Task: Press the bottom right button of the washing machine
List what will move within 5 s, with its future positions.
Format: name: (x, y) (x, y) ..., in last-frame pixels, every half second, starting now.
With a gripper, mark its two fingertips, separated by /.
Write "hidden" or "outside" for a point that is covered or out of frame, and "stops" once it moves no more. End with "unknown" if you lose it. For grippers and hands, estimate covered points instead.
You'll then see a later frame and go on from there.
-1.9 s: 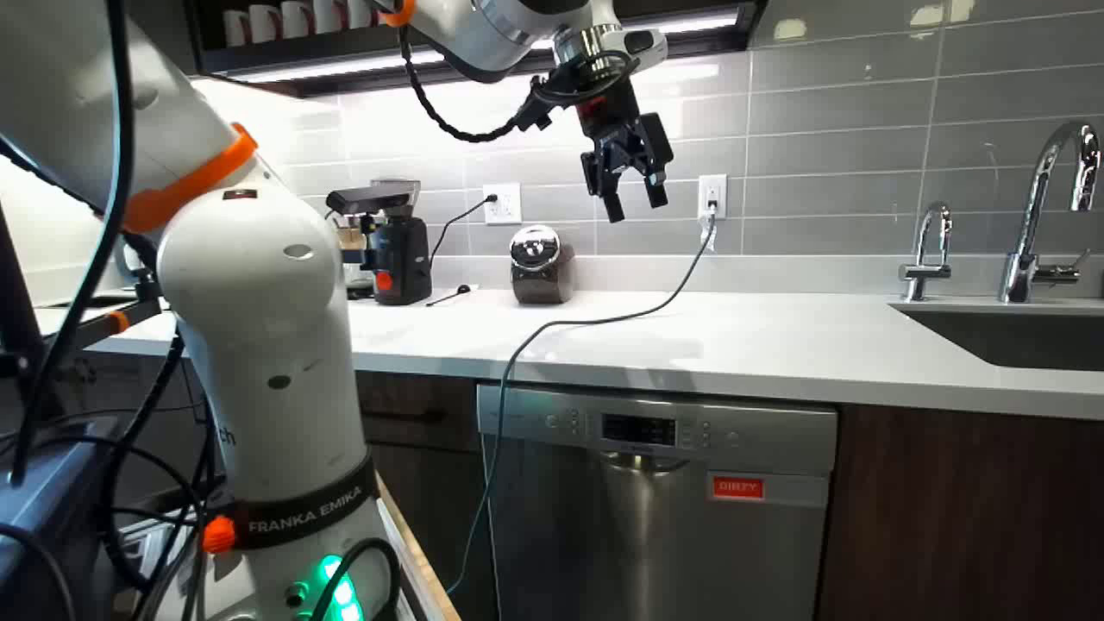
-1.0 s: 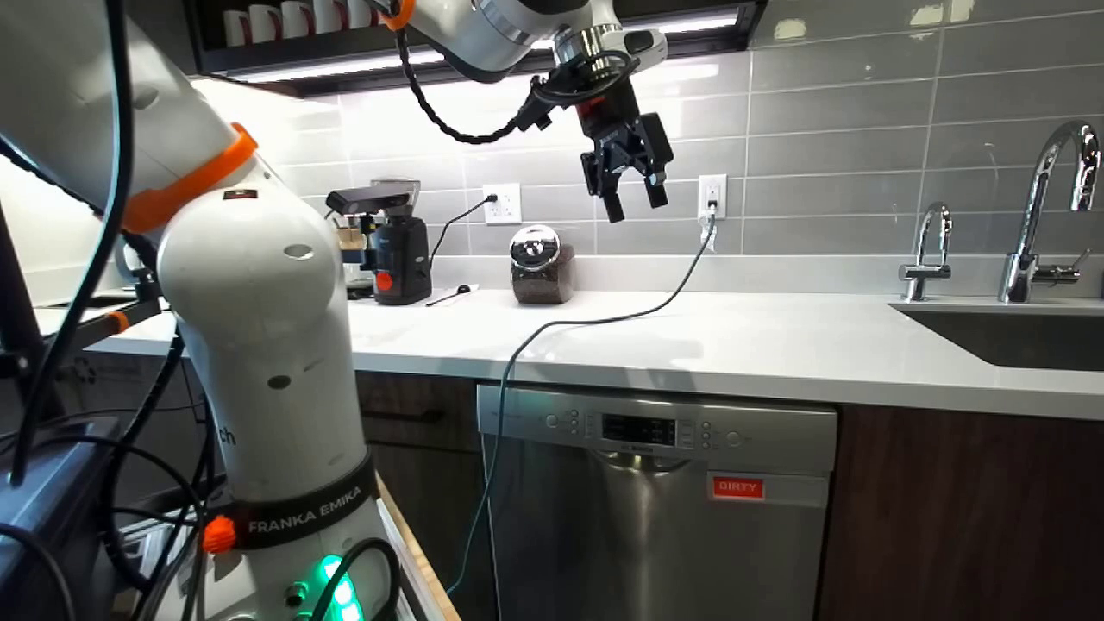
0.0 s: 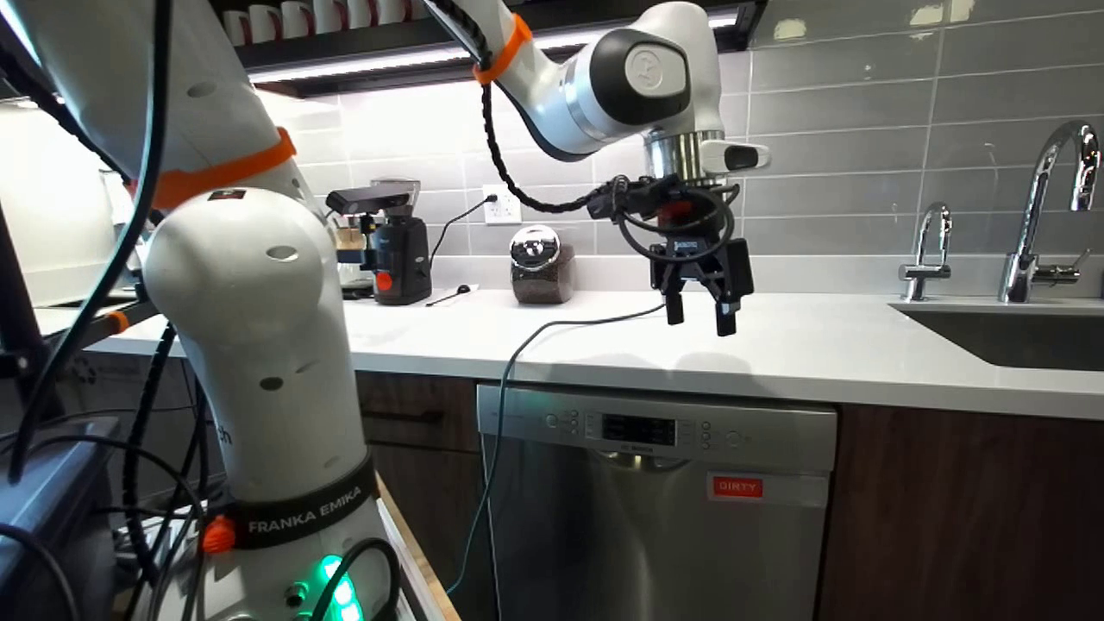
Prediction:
gripper: (728, 334)/(679, 325) (738, 385)/(679, 367) (739, 392)/(679, 374) (732, 411)/(669, 393) (759, 431)/(687, 422) (765, 442)/(695, 437) (763, 450)/(695, 444) (764, 445)/(696, 442) (754, 445)/(691, 443) (738, 450)/(709, 448) (728, 445)/(727, 445)

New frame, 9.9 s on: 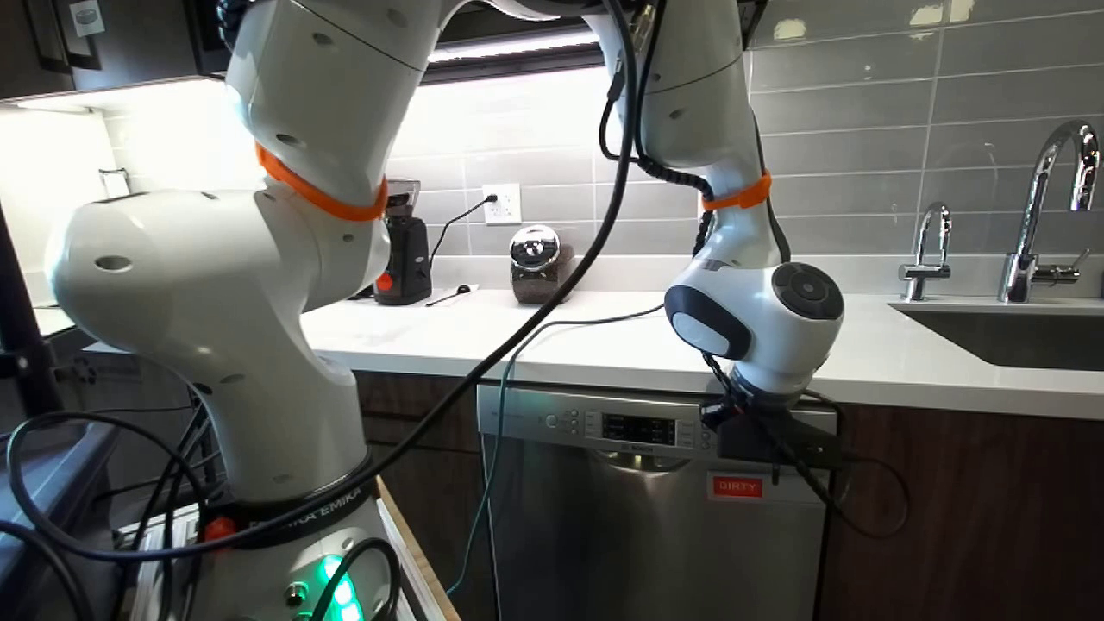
gripper: (733, 444)/(733, 444) (733, 444)/(733, 444) (737, 440)/(737, 440) (738, 442)/(738, 442) (757, 454)/(728, 450) (772, 456)/(709, 448) (775, 452)/(709, 447) (764, 432)/(698, 426) (760, 401)/(694, 397) (765, 387)/(698, 385) (757, 373)/(690, 370)

